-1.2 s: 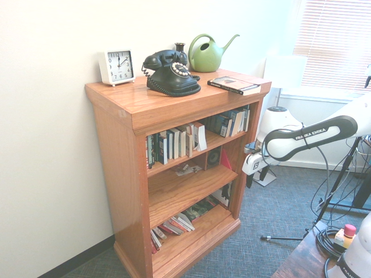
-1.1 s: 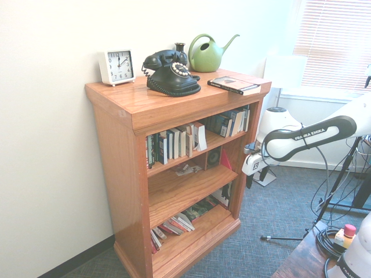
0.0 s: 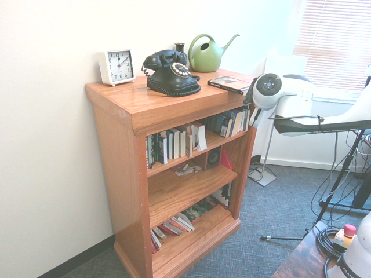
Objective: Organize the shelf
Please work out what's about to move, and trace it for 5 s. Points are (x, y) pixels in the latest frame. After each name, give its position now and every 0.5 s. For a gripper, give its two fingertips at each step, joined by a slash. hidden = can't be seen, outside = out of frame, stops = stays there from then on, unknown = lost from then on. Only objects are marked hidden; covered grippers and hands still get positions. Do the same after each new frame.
dark paperback book: (234, 85) (234, 85) (234, 85) (234, 85) (234, 85) (232, 85) (243, 85) (261, 98) (257, 121) (240, 141) (228, 142)
robot gripper: (249, 118)/(256, 98) (244, 111)/(250, 90) (240, 104)/(244, 83) (237, 100)/(242, 79) (238, 97)/(242, 79) (238, 92)/(240, 83) (249, 90)/(251, 85) (266, 101)/(269, 98) (263, 123)/(266, 120) (245, 142)/(248, 139) (233, 142)/(236, 139)

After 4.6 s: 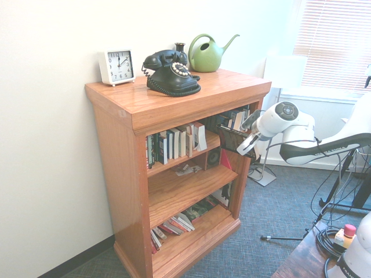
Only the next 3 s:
dark paperback book: (237, 142) (225, 142) (218, 138) (212, 136) stops
robot gripper: (242, 142)/(245, 140) (231, 141)/(234, 138) (222, 138)/(225, 135) (215, 136)/(219, 133) (211, 135)/(214, 132) (211, 135)/(214, 132) (204, 140)/(221, 129)

